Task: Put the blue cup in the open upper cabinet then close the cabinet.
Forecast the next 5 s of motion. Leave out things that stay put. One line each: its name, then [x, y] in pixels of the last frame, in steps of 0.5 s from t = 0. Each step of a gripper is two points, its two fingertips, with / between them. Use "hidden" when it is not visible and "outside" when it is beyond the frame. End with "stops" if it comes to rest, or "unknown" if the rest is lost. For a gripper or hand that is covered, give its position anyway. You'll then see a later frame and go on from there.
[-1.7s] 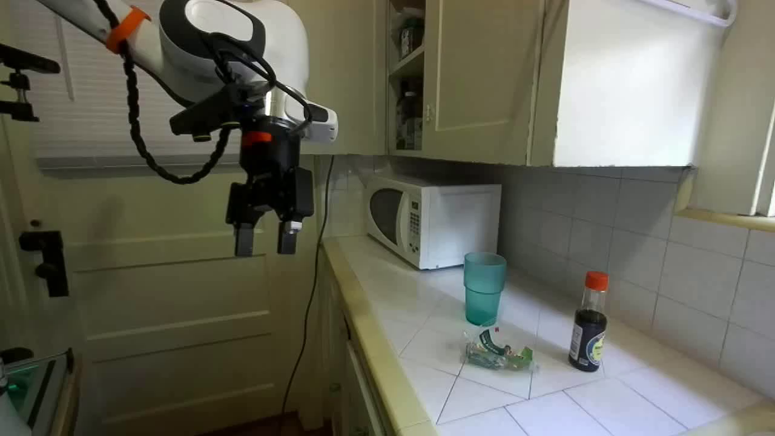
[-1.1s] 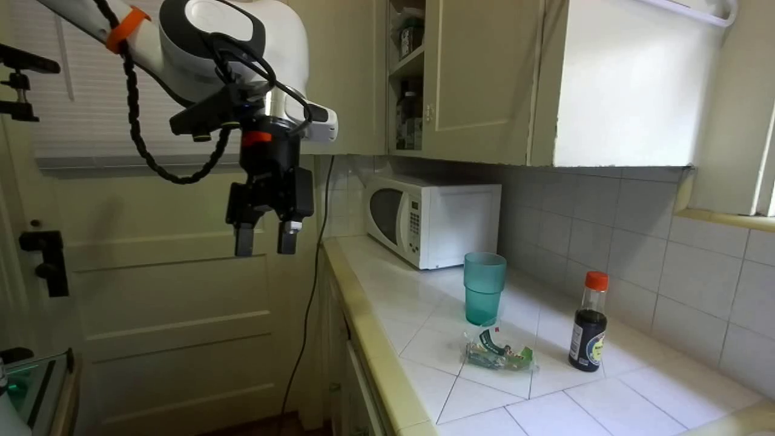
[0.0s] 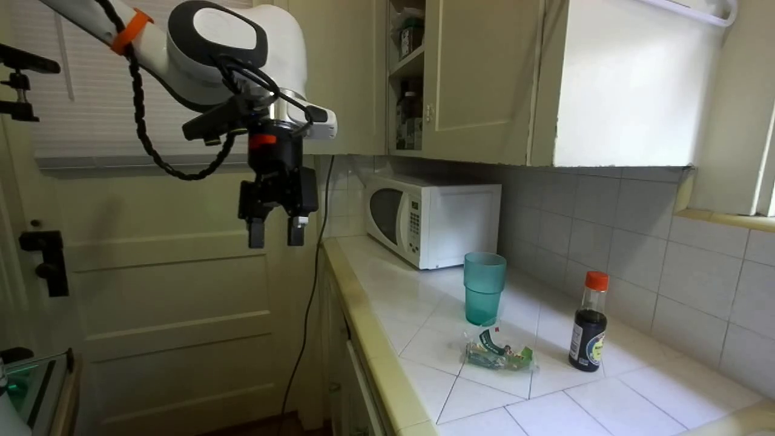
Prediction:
gripper: [297, 245]/[259, 249] [315, 213]/[284, 224] [326, 192]/[294, 210] [336, 195]/[309, 210] [389, 174]/[361, 192] [403, 155]/[376, 178] [397, 147]/[373, 172] [404, 154]/[378, 178] [423, 198]/[394, 215] [425, 251]/[400, 256] [423, 258]/[403, 261]

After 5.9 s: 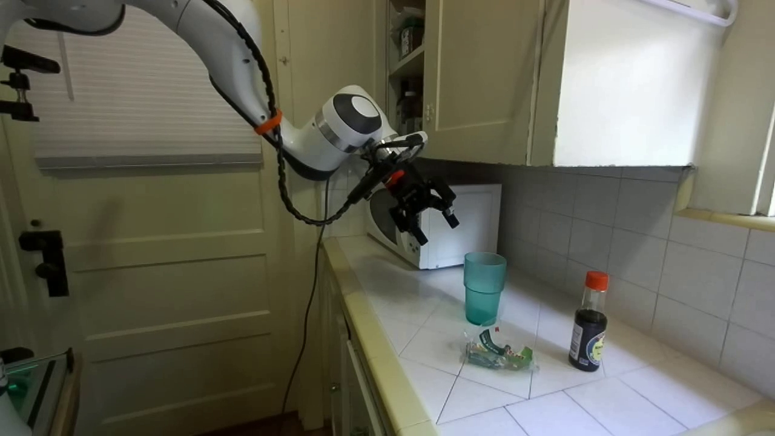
gripper: [456, 226]/[427, 243] [452, 231]/[420, 251] [460, 235]/[427, 255] [454, 260]/[421, 268] [449, 283]/[422, 279] [452, 281]/[428, 273] [453, 299]/[439, 280] [478, 294]/[462, 278] [471, 297]/[454, 287] [478, 305]/[462, 293] [490, 293]/[472, 285]

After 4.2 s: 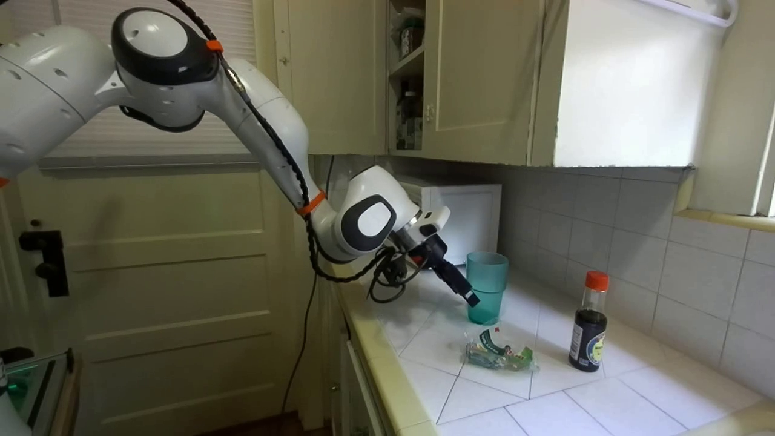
translucent blue-green cup: [487, 287] [487, 287] [489, 286] [491, 285] [497, 285] [502, 285] [471, 279] [441, 270] [417, 238] [395, 200] [381, 175]
gripper: [475, 302]/[459, 291] [481, 301]/[464, 290] [491, 294]/[473, 287] [491, 296]/[472, 290] [501, 299]/[480, 290] [505, 300]/[487, 291] [478, 293]/[459, 287] [446, 287]/[426, 284] [420, 237]/[399, 241] [395, 193]/[373, 203] [393, 185]/[371, 195]

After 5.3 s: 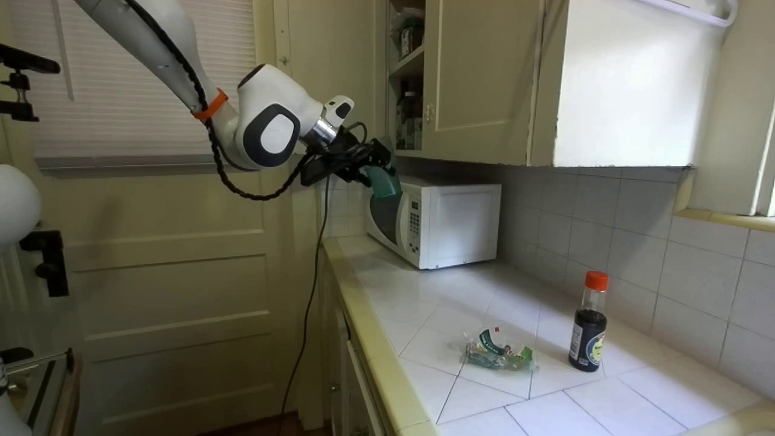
translucent blue-green cup: [379, 170] [360, 124] [363, 94] [378, 100] [391, 105] [395, 110] [397, 110] [400, 109] [406, 109] [409, 115] [412, 116]
gripper: [392, 174]/[370, 185] [368, 129]/[350, 139] [373, 102]/[355, 109] [385, 108]/[368, 113] [396, 113]/[381, 119] [403, 117]/[390, 123] [400, 122]/[386, 126] [407, 113]/[393, 117] [411, 116]/[397, 121] [419, 121]/[405, 126] [420, 123]/[407, 128]

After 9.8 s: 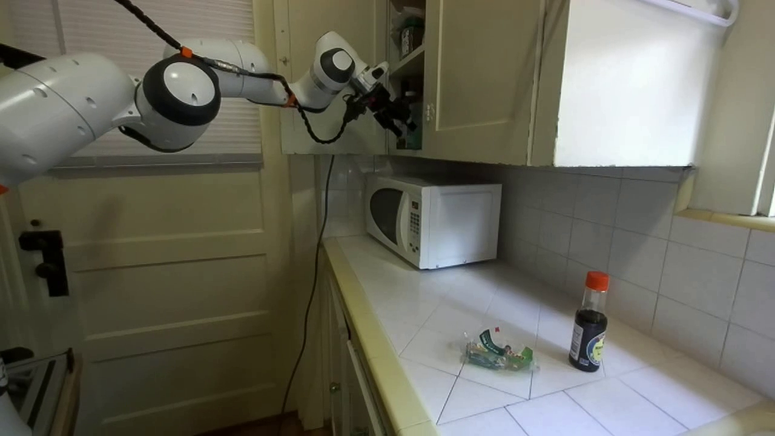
gripper: [415, 129]/[402, 135] [414, 130]/[402, 136] [401, 112]/[384, 118] [388, 94]/[368, 97] [390, 73]/[370, 79] [384, 70]/[365, 78] [370, 85]/[353, 90] [344, 117]/[330, 116] [312, 161]/[296, 158] [305, 164]/[288, 160] [281, 152]/[263, 150]

